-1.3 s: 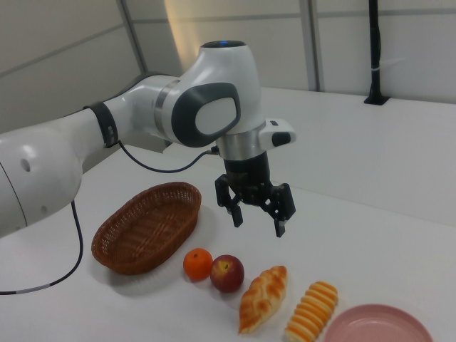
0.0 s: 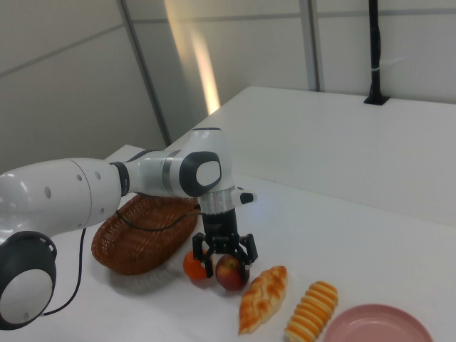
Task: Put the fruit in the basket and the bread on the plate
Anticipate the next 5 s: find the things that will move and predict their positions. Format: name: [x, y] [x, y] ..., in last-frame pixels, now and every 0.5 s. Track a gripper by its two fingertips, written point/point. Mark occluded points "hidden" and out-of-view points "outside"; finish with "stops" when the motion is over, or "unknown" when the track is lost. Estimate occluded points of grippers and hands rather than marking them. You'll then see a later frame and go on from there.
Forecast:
red apple: [232, 272] [206, 252] [181, 231] [155, 210] [149, 215] [143, 220] [140, 223] stops
gripper: [246, 279]/[212, 277] [243, 282]/[214, 280] [232, 249]/[204, 249] [169, 217]/[143, 220] [168, 231]/[139, 237] [194, 217]/[164, 221] [266, 261]/[232, 260] [272, 284]/[238, 284] [282, 294]/[247, 293] [275, 297]/[253, 297] [269, 297]/[262, 297]

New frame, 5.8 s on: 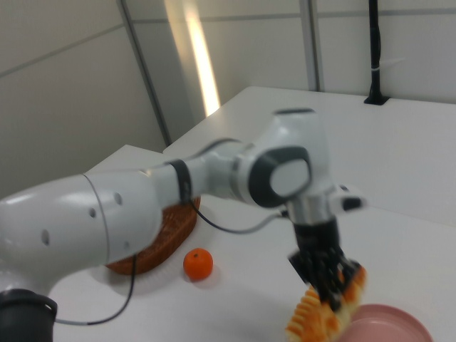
braided bread: [333, 312] [370, 336] [369, 337] stops
orange: [198, 264] [198, 264] [198, 264] [198, 264] [198, 264] [197, 264] [197, 264] [192, 247] [184, 220] [171, 222] [165, 226]
gripper: [335, 307]/[326, 304] outside [363, 313]/[329, 303] [263, 254]/[227, 253] [208, 252]/[173, 255] [204, 263]/[172, 265] [212, 263]/[181, 266] [212, 261]/[186, 264] [202, 226]/[177, 227] [178, 211]/[155, 213] [180, 224]/[156, 228]

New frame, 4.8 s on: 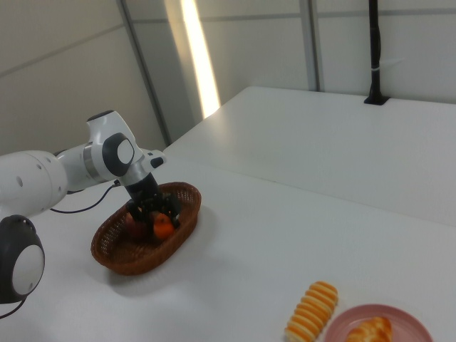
striped bread roll: [312, 314] [312, 314] [312, 314] [312, 314] [312, 314] [318, 310] [325, 305] [346, 310] [377, 324] [407, 337] [414, 340]
gripper: [178, 226]/[157, 230] [184, 214]/[158, 217] [236, 220]/[208, 217] [303, 277]/[271, 269] [318, 307]/[285, 301] [321, 316]/[303, 313] [317, 312]/[312, 311] [357, 309]/[352, 307] [409, 340]/[404, 337] outside/[390, 330] [393, 298]/[354, 280]

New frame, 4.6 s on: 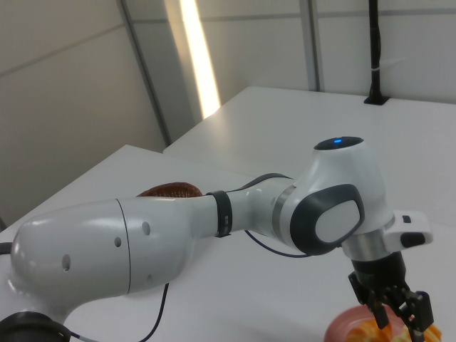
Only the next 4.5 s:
gripper: outside/[388, 328] [372, 276]/[335, 259] [283, 220]/[250, 204] [286, 223]/[251, 208] [286, 225]/[251, 210] stops

